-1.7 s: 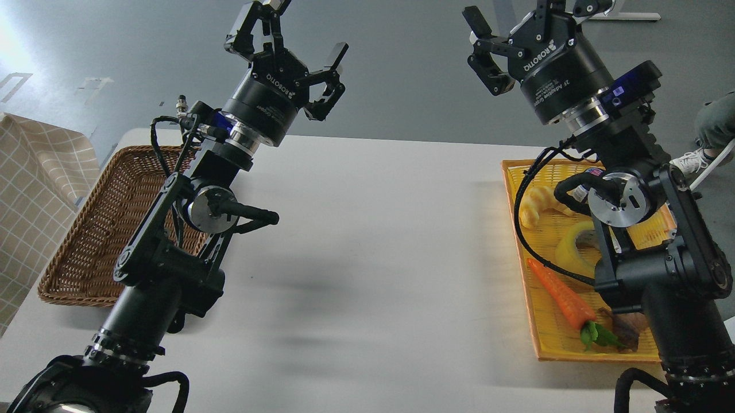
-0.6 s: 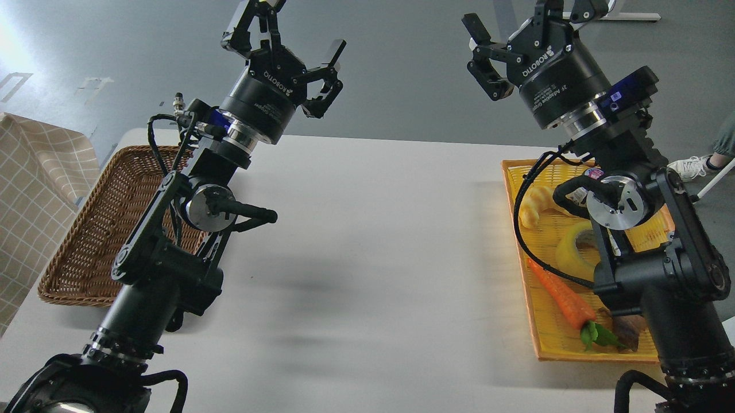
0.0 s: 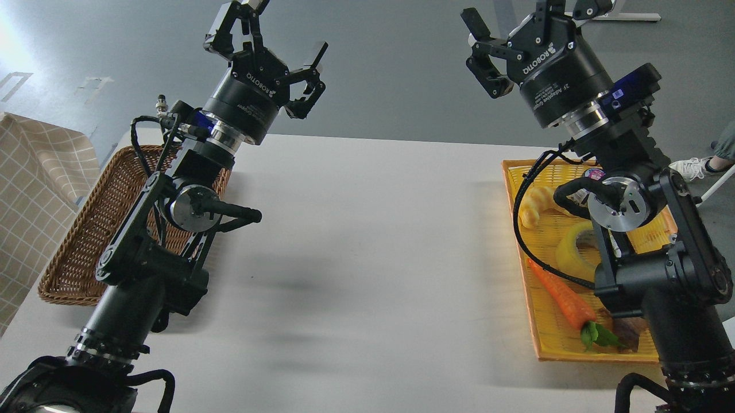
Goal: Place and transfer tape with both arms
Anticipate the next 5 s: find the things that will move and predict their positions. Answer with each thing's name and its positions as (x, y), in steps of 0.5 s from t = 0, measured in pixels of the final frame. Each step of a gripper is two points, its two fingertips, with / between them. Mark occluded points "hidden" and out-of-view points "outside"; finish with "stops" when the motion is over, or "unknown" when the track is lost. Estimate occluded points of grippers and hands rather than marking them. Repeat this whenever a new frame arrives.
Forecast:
robot's left gripper: outside/(319, 40) outside/(308, 44) outside/(302, 49) outside/(303, 49) outside/(305, 49) (253, 2)/(304, 52) (254, 8)/(304, 57) (247, 1)/(297, 51) (242, 6)/(292, 56) (238, 11)/(288, 60) (236, 11)/(286, 60)
robot's right gripper: outside/(470, 4) outside/(472, 6) outside/(473, 5) outside/(479, 4) outside/(480, 15) outside/(502, 24) outside/(572, 20) (650, 23)/(649, 52) (661, 90)/(685, 100) (618, 172)/(664, 163) (628, 201)/(672, 200)

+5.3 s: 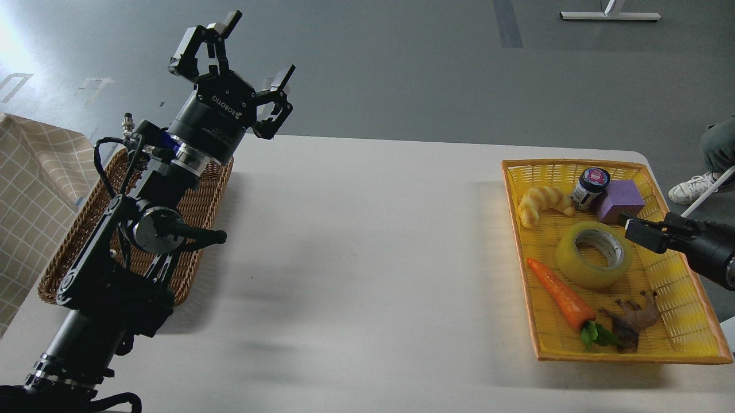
yellow tape roll: (594, 254) (594, 254) (594, 254) (594, 254) (594, 254) (594, 254) (594, 254) (595, 254) (594, 251) (594, 236) (556, 186)
robot's left gripper: (236, 14)/(286, 62) (235, 15)/(286, 63) (233, 14)/(283, 62) (218, 8)/(271, 55) (216, 7)/(270, 55) (215, 10)/(268, 57) (214, 13)/(266, 60) (215, 17)/(266, 63) (215, 18)/(266, 64) stops
robot's right gripper: (621, 216)/(663, 217) (601, 233)/(642, 234) (607, 240)/(646, 243) (602, 228)/(641, 229) (591, 238)/(628, 238) (597, 246)/(627, 247) (600, 246)/(625, 247) (608, 248)/(618, 248) (605, 248)/(614, 248) (619, 232)/(628, 231) (595, 175)/(604, 174)

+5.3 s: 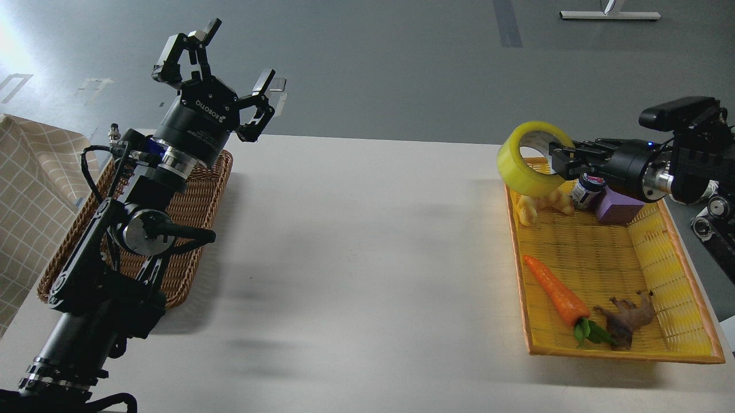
yellow tape roll: (535, 158) (457, 156) (390, 199) (366, 224) (366, 242) (370, 252) stops
robot's left gripper: (216, 22)/(266, 68) (220, 22)/(271, 67) (207, 16)/(260, 61) (196, 24)/(250, 67) (181, 22)/(237, 64) (171, 29)/(228, 70) (167, 35)/(225, 75) (172, 32)/(228, 74) (162, 28)/(217, 70) (178, 29)/(231, 72) (203, 32)/(250, 75)
robot's right gripper: (550, 150)/(559, 148) (466, 141)/(474, 137) (395, 192)/(403, 187) (369, 214)/(377, 210) (373, 231)/(382, 226) (368, 242)/(390, 230) (364, 218)/(394, 205) (346, 129)/(386, 114) (447, 60)/(477, 66) outside/(551, 14) outside/(566, 22)

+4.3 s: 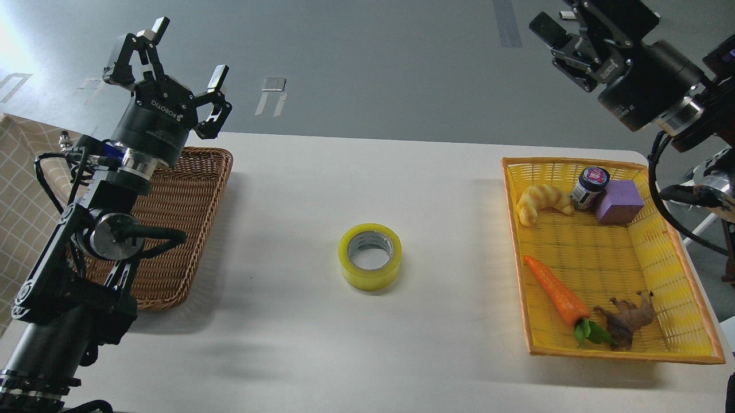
robot's left gripper: (163, 20)/(219, 64) (199, 31)/(246, 74) (246, 37)/(281, 83) (347, 96)/(328, 116) (351, 185)/(313, 182) (349, 221)/(311, 218) (352, 229)/(313, 226) (362, 237)/(323, 230) (370, 244)/(345, 237) (354, 241)/(346, 239) (355, 234)/(348, 233)
robot's right gripper: outside/(539, 14) outside/(570, 19) outside/(559, 26) outside/(562, 18) outside/(558, 1) outside outside outside outside/(575, 9) outside/(580, 11) outside/(578, 25)

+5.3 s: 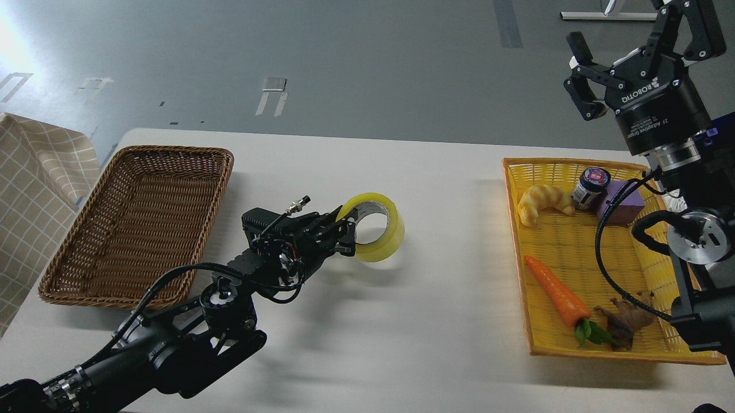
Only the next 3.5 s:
yellow tape roll: (370, 227) (315, 160) (213, 130) (133, 166) (141, 196) (144, 205) stops
robot's left gripper: (356, 214)/(348, 212) (301, 145)/(293, 142) (182, 108)/(171, 102) (113, 156)/(100, 151) (128, 183)/(114, 178) (134, 199)/(105, 190) (154, 175)/(111, 163) (181, 77)/(162, 96)
robot's right gripper: outside/(577, 29) outside/(576, 30) outside/(576, 31) outside/(574, 42) outside/(575, 51) outside/(575, 51) (643, 1)/(576, 52) outside/(581, 49)

